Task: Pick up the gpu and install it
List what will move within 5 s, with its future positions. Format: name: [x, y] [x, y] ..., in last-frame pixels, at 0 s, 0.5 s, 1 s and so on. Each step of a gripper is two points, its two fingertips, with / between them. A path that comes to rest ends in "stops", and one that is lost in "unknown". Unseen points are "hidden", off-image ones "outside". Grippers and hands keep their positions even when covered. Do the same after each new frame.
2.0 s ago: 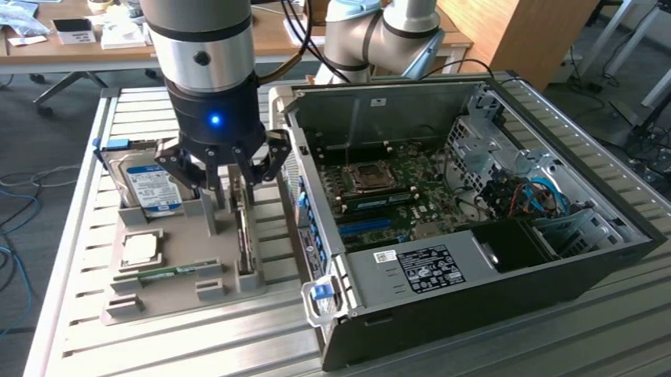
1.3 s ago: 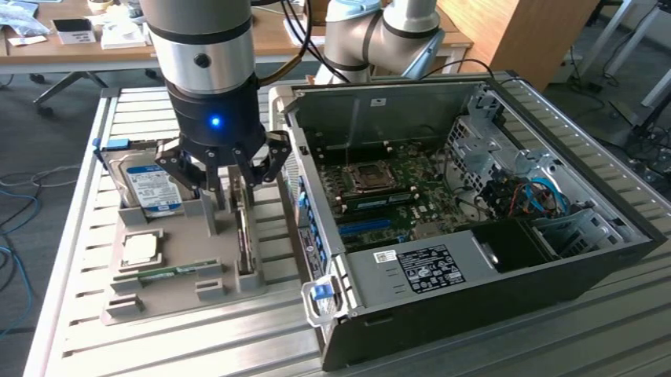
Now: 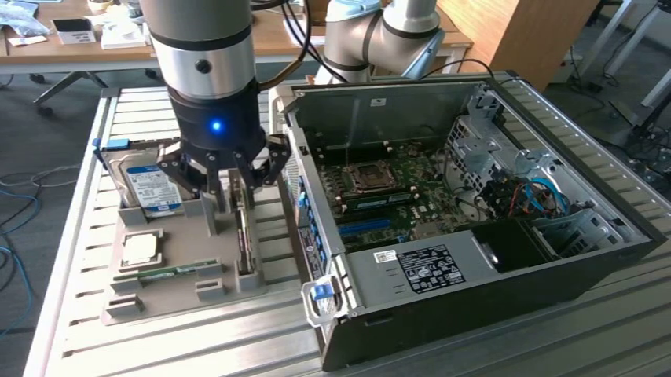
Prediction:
gripper: [251, 207]/[225, 210] [252, 210]/[226, 213] [252, 211]/[226, 214] [252, 211]/[226, 215] [252, 216]/[227, 219] [253, 219]/[228, 222] [253, 222]/[228, 226] stops

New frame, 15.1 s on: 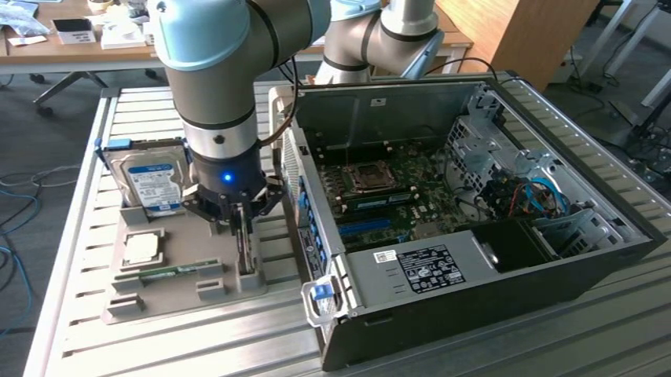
slim graphics card: [242, 225] [242, 225] [242, 225] [242, 225] [242, 225] [242, 222] [242, 218] [241, 214] [240, 211] [239, 208] [239, 204]
gripper: [249, 232]/[238, 233] [249, 232]/[238, 233] [249, 232]/[238, 234] [249, 232]/[237, 234] [249, 232]/[237, 233] [249, 229]/[237, 231] [248, 225]/[236, 227] [247, 219]/[235, 221] [246, 213]/[234, 214] [246, 209]/[233, 211] [246, 206]/[233, 208]

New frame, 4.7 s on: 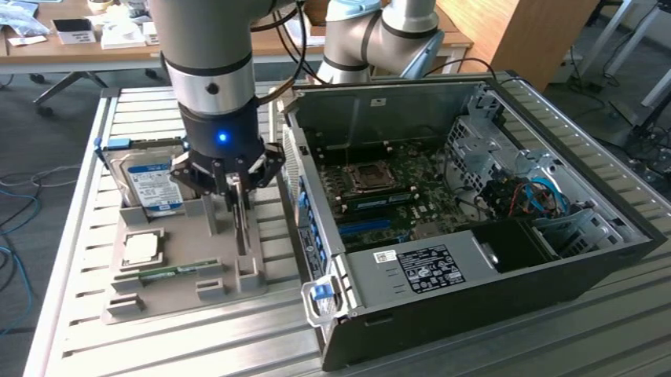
slim graphics card: [239, 206] [238, 202] [237, 197] [237, 193] [236, 187] [235, 180] [233, 172] [232, 166] [231, 159] [230, 152] [229, 146]
gripper: [246, 208]/[233, 210] [245, 204]/[232, 206] [245, 198]/[231, 200] [244, 192]/[230, 194] [243, 187]/[229, 188] [242, 179]/[228, 181] [241, 171]/[227, 172] [240, 162]/[225, 164] [239, 155]/[224, 157] [238, 148]/[223, 150] [237, 143]/[222, 145]

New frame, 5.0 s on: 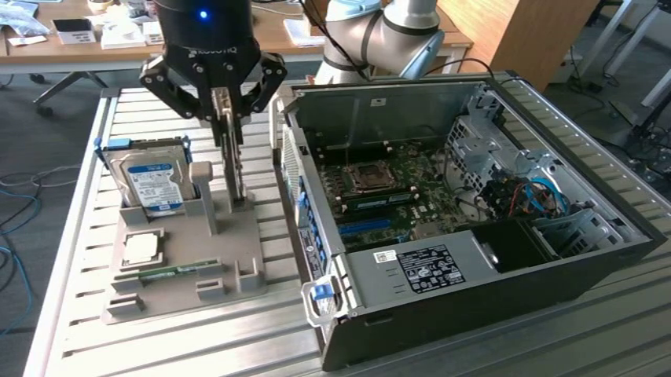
slim graphics card: [229, 146] [228, 138] [227, 130] [226, 122] [225, 119] stops
gripper: [237, 143]/[222, 145] [236, 139]/[221, 141] [236, 132]/[220, 133] [235, 124]/[218, 125] stops

